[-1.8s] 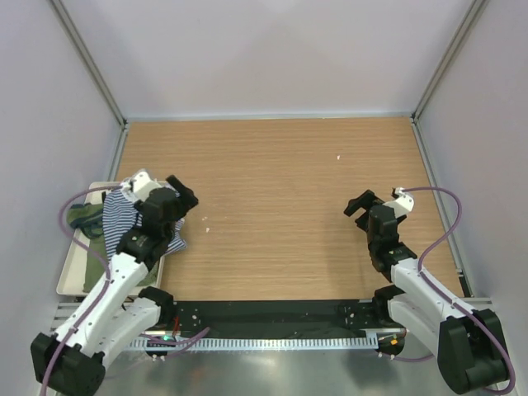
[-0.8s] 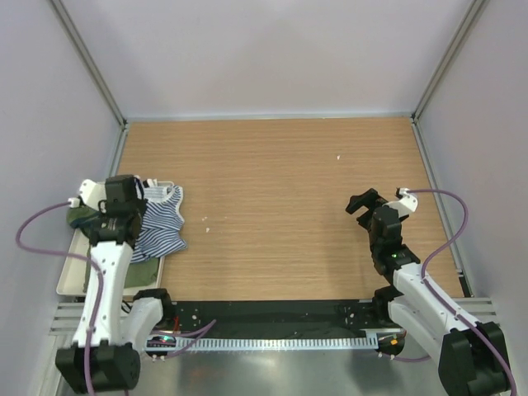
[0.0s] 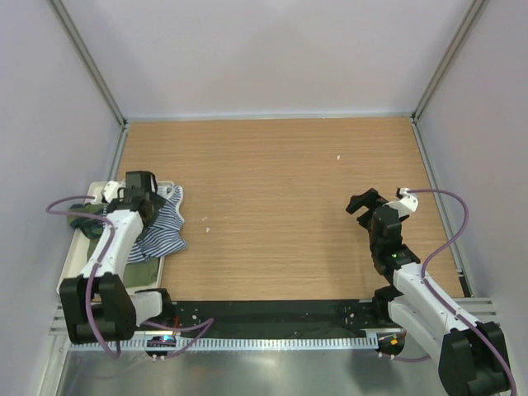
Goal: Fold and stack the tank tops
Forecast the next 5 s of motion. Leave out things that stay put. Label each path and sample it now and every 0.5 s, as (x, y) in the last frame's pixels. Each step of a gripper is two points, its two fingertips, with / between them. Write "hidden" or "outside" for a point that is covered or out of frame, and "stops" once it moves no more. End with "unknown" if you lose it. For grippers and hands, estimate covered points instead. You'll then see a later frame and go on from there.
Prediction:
blue and white striped tank top: (144, 224) (149, 205) (208, 185) (295, 204) (301, 216) (303, 219) (304, 218) (319, 213) (332, 208) stops
robot's left gripper: (143, 230)/(157, 208) (132, 184)/(132, 184) (209, 149)/(209, 148) (272, 169)/(276, 168) (215, 202)/(243, 194) (217, 213)/(243, 208) (228, 210)/(253, 209) (240, 209)/(263, 211) (244, 211)/(266, 214) stops
robot's right gripper: (354, 197)/(375, 212) (354, 197)/(375, 212) (354, 198)/(375, 213) (356, 198)/(377, 213) (333, 204)/(350, 209) (313, 204)/(326, 208) (314, 220)/(314, 220) (331, 155)/(331, 155) (343, 180)/(354, 188) (331, 200)/(344, 206) (332, 195)/(341, 195)

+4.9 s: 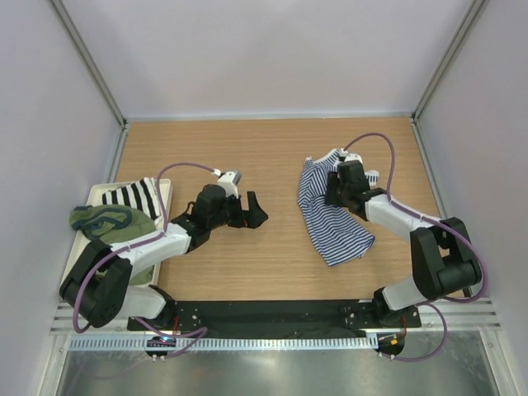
blue and white striped tank top: (334, 207) (334, 207) (335, 207) (338, 204) (340, 200) (338, 199) (301, 178) (295, 207) (288, 225) (277, 223) (277, 223)
robot's left gripper: (245, 213)/(267, 216) (245, 213)/(267, 216) (250, 216)/(271, 221) (293, 214)/(316, 226) (316, 223)/(338, 235) (315, 229)/(315, 229) (232, 152)/(233, 152) (218, 186)/(218, 186) (203, 176)/(225, 170) (196, 189)/(222, 182) (200, 208)/(222, 201)
robot's right gripper: (327, 197)/(339, 198) (332, 191)/(341, 190) (334, 178)/(334, 178) (350, 144)/(350, 144) (352, 150)/(352, 150) (357, 146)/(357, 146) (352, 145)/(352, 145) (361, 184)/(361, 184) (336, 146)/(361, 147) (338, 177)/(356, 178) (352, 192)/(362, 197)

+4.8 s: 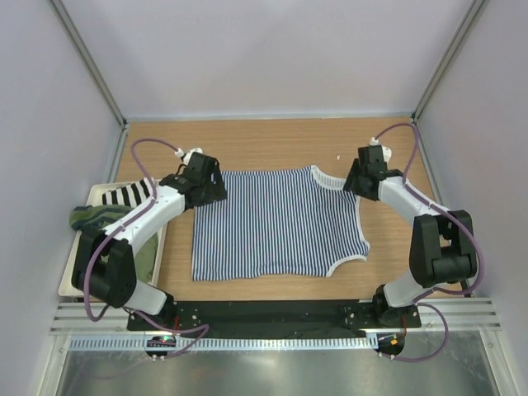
blue and white striped tank top: (277, 223) (277, 222) (278, 200) (278, 197) stops
robot's left gripper: (196, 202)/(221, 195) (203, 204)/(223, 196) (205, 182)/(225, 172) (191, 198)/(213, 183) (184, 229)/(206, 213) (184, 237)/(206, 221) (185, 244)/(207, 228) (196, 253)/(210, 242) (207, 241)/(216, 233) (209, 236)/(211, 235) (203, 229)/(205, 227)
robot's right gripper: (348, 188)/(364, 193) (350, 190)/(357, 194) (350, 160)/(356, 163) (360, 163)/(382, 180) (356, 215)/(369, 227) (364, 225)/(366, 226) (366, 200)/(383, 214) (347, 222)/(362, 230) (342, 229)/(344, 229) (344, 228)/(344, 228) (344, 217)/(344, 217)

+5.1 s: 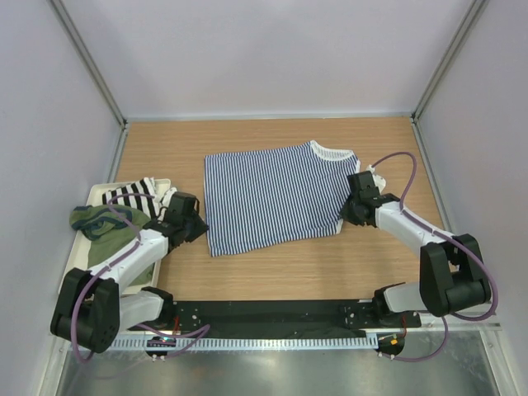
robot's left gripper: (201, 230)/(206, 227) (203, 238)/(210, 233) (204, 254)/(211, 250) (207, 258)/(214, 254) (209, 260)/(216, 256) (213, 255)/(219, 251) (212, 247)/(212, 247) (212, 255)/(212, 255) (208, 258)/(217, 254) (212, 260)/(216, 259) (207, 260)/(216, 258)
robot's right gripper: (343, 216)/(345, 217) (333, 220)/(347, 226) (334, 233)/(341, 235) (332, 236)/(340, 239) (335, 235)/(335, 235) stops

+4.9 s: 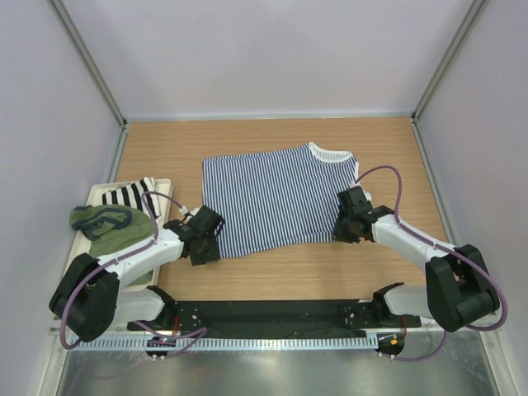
blue and white striped tank top: (278, 199) (278, 199) (278, 199) (278, 198) (281, 195) (281, 191) (280, 187) stops
robot's left gripper: (206, 261)/(216, 259) (218, 251)/(218, 251) (219, 260)/(219, 260) (216, 254)/(216, 254) (214, 238)/(214, 238) (214, 222)/(214, 222) (211, 211)/(211, 211) (203, 207)/(214, 199) (200, 203)/(212, 194) (207, 200)/(210, 197) (205, 197)/(206, 196)
robot's right gripper: (334, 238)/(334, 238) (334, 238)/(334, 238) (338, 234)/(338, 234) (336, 223)/(336, 223) (330, 203)/(330, 203) (329, 192)/(329, 192) (323, 181)/(323, 182) (325, 173)/(342, 178) (360, 182)/(380, 195) (355, 193)/(358, 195) (367, 187)/(376, 195)

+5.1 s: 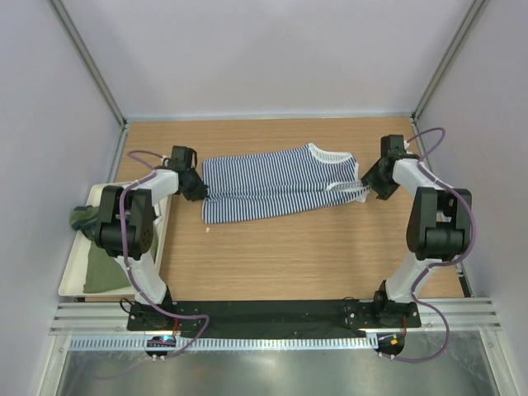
robot's left gripper: (204, 197)/(206, 196) (207, 197)/(217, 191) (207, 190)/(213, 186) (207, 195)/(214, 191) (211, 197)/(213, 196) (210, 192)/(210, 192) (209, 192)/(209, 192) (200, 195)/(211, 186) (199, 201)/(213, 193) (205, 221)/(218, 213) (214, 217)/(214, 217)
robot's right gripper: (366, 187)/(378, 196) (351, 180)/(369, 196) (358, 168)/(372, 178) (328, 173)/(339, 178) (325, 182)/(325, 182) (323, 172)/(323, 172) (323, 169)/(323, 169) (329, 166)/(338, 172) (337, 185)/(345, 189) (349, 187)/(358, 193) (361, 193)/(361, 193)

